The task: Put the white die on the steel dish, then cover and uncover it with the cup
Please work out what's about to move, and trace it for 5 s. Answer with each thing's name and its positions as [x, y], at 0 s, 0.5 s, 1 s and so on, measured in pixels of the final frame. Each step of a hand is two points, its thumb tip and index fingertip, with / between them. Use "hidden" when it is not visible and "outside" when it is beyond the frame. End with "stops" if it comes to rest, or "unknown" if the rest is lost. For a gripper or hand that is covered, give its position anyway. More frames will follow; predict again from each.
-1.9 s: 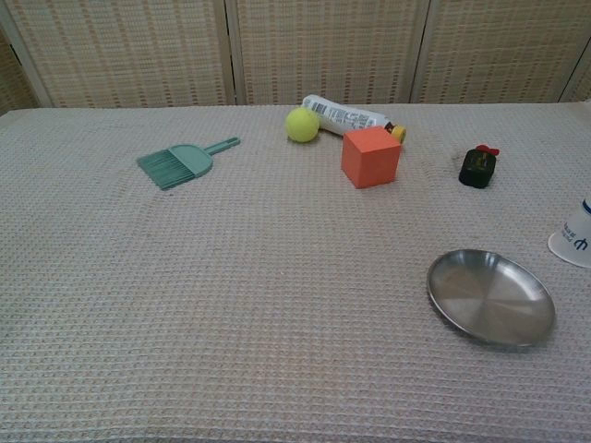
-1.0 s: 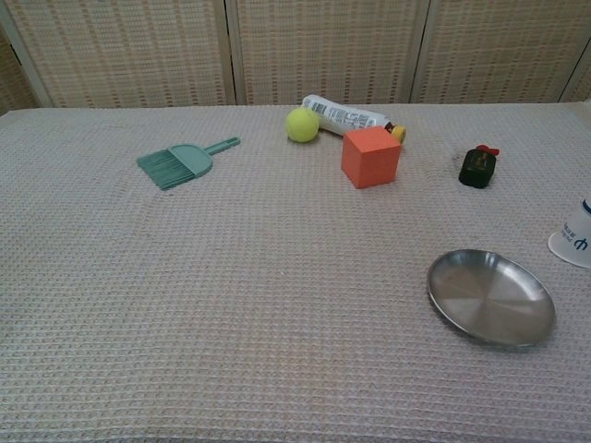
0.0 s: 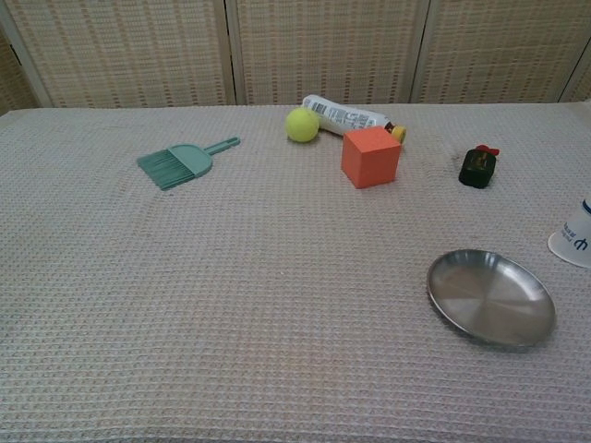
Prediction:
white die: hidden hidden hidden hidden hidden hidden hidden hidden [586, 290] [567, 281] [506, 274]
black and silver robot hand: outside outside outside outside outside [589, 295]/[589, 279] [589, 298]/[589, 284] [589, 300]/[587, 288] [588, 297]/[576, 287] [575, 288]/[553, 276] [519, 278]/[500, 256]

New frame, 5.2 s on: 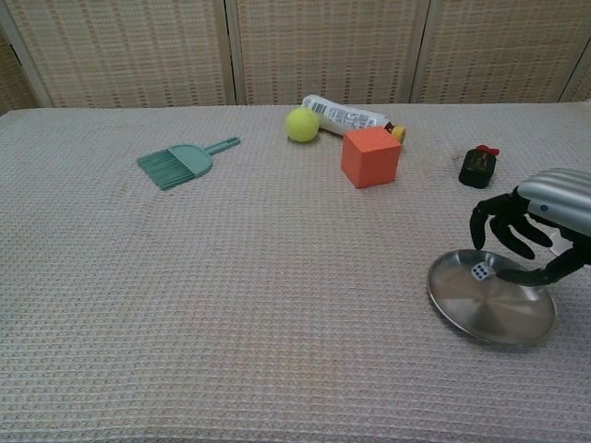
white die: [481, 271] [476, 308] [476, 307] [476, 307] [476, 307] [476, 307] hidden hidden hidden [464, 294] [469, 304]
white paper cup: [583, 234] [583, 234] [583, 234] [583, 232] [555, 231] [506, 231] [477, 275] [472, 272] [473, 267] [508, 261] [504, 268]
black and silver robot hand: [497, 274]/[478, 248] [519, 246]/[488, 196] [574, 234]/[532, 179] [589, 222]/[566, 198] [561, 221]/[544, 205] [512, 227]/[494, 202] [480, 269]/[460, 246] [467, 269]/[447, 251] [466, 266]/[447, 250] [503, 261]/[482, 243] [498, 268]/[478, 251]

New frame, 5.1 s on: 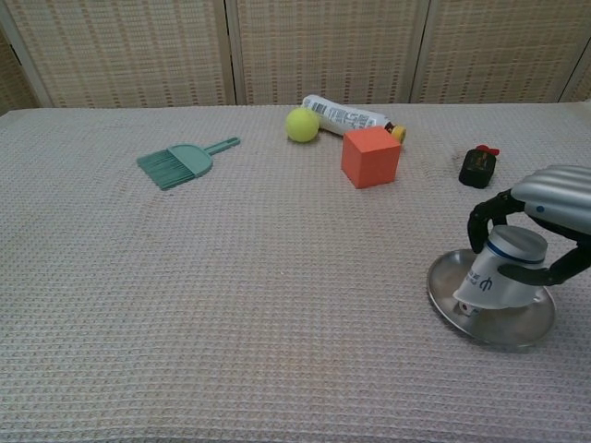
white die: [469, 305] hidden hidden hidden hidden hidden [510, 274] hidden [510, 282] stops
white paper cup: [503, 269] [489, 281] [501, 275] [510, 272] [524, 250] [527, 243] [524, 249] [522, 259] [570, 203] [588, 236] [583, 245]
round steel dish: [490, 297] [490, 298] [493, 296] [502, 290] stops
black and silver robot hand: [498, 269]/[477, 252] [482, 282]/[460, 265] [492, 281]/[471, 267] [500, 278]/[480, 263] [514, 257]/[494, 242] [516, 251]/[497, 237] [513, 255]/[493, 241] [513, 263]/[493, 248] [567, 209]/[551, 191] [589, 230]/[585, 203] [589, 222]/[581, 169]

